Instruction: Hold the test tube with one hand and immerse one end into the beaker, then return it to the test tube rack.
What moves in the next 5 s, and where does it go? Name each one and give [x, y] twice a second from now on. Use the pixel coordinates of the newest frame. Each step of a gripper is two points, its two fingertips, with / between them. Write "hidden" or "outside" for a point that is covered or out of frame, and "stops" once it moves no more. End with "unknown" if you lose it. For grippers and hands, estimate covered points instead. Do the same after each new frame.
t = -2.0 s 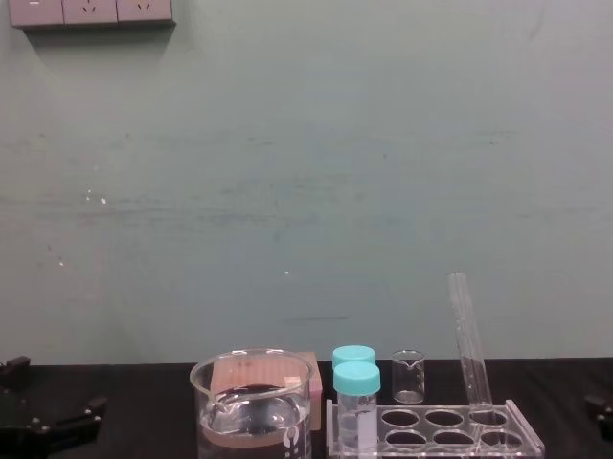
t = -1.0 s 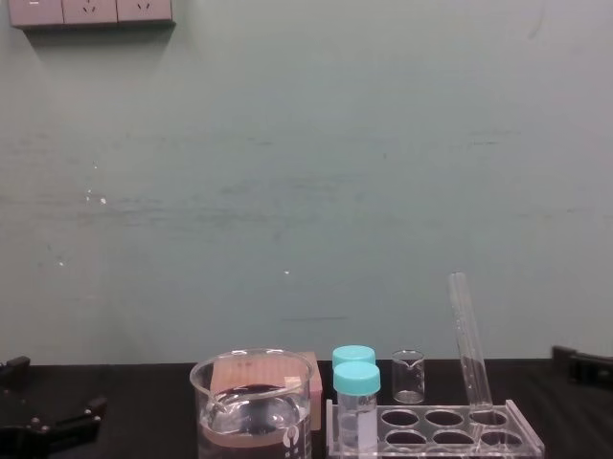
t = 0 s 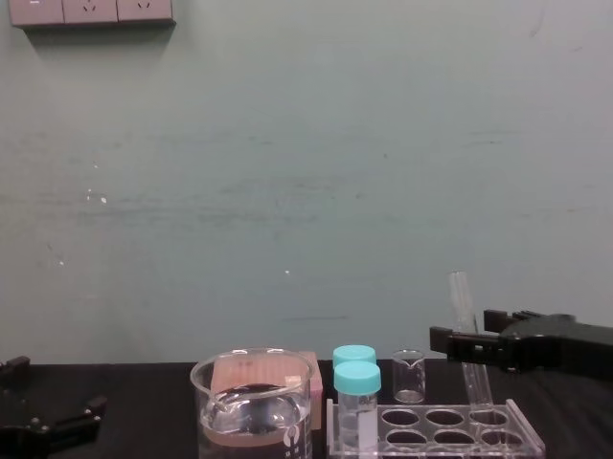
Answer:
clear glass test tube: [474, 378] [474, 378] [474, 378] [474, 377] [475, 372] [478, 359] [486, 315] [502, 249] [519, 188] [520, 188] [517, 193]
right black gripper: [435, 339]/[488, 320] [424, 338]/[474, 318] [427, 336]/[474, 319] [437, 331]/[467, 320] [441, 324]/[465, 316] [447, 310]/[466, 304] [460, 261]/[478, 257] [479, 194]/[497, 190] [496, 136]/[516, 133] [497, 135]/[517, 132] [494, 139]/[514, 137]

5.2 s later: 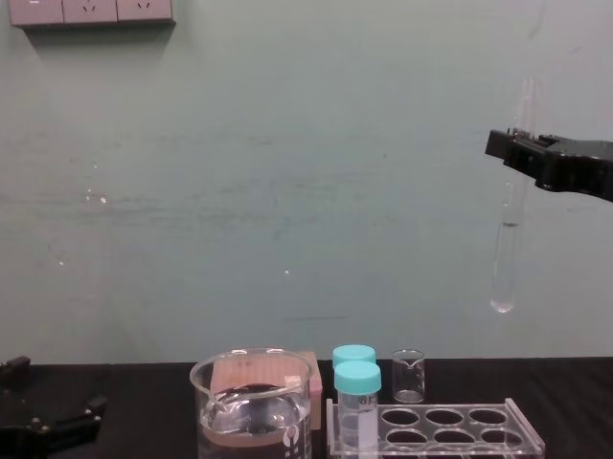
clear glass test tube: [515, 196] [512, 200] [443, 207] [356, 214] [270, 221] [266, 252] [262, 284] [259, 316] [257, 323] [255, 330] [253, 338]
right black gripper: [491, 142]/[511, 140] [488, 146]/[508, 144] [417, 151]/[437, 148] [329, 156]/[349, 152] [241, 162]/[262, 157] [237, 195]/[257, 189] [232, 229]/[252, 222] [228, 263]/[247, 254] [226, 270]/[245, 261] [224, 276]/[243, 268] [222, 283]/[241, 274]

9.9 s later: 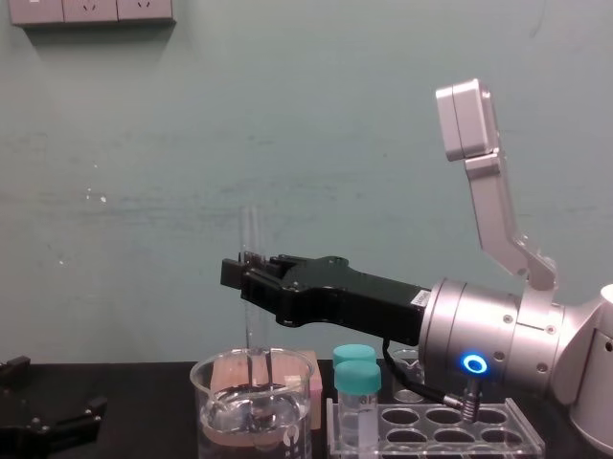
clear glass test tube: [257, 329] [255, 331] [255, 331] [255, 324] [263, 271] [317, 160] [449, 159] [490, 232] [511, 286] [502, 310] [495, 330]
right black gripper: [226, 273]/[245, 264] [224, 274]/[243, 266] [224, 274]/[243, 266] [225, 267]/[244, 259] [233, 213]/[252, 206] [292, 105]/[312, 99] [426, 107]/[446, 101] [465, 179]/[485, 174] [484, 232]/[504, 227] [475, 256]/[495, 251] [469, 276]/[488, 271]

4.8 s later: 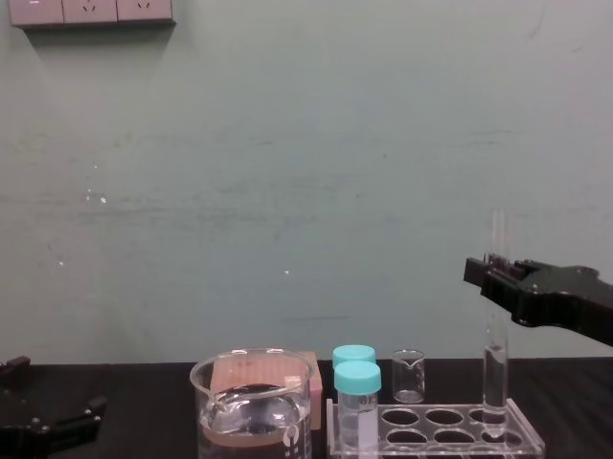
clear glass test tube: [496, 325] [493, 338] [491, 356] [486, 372] [482, 374] stops
right black gripper: [470, 271]/[489, 265] [468, 285]/[487, 279] [465, 305]/[484, 299] [459, 321]/[478, 314] [455, 324]/[474, 317] [446, 326]/[480, 314] [483, 265]/[537, 254] [542, 268]/[592, 256] [584, 348]/[611, 332] [580, 365]/[611, 347] [577, 378]/[611, 360]

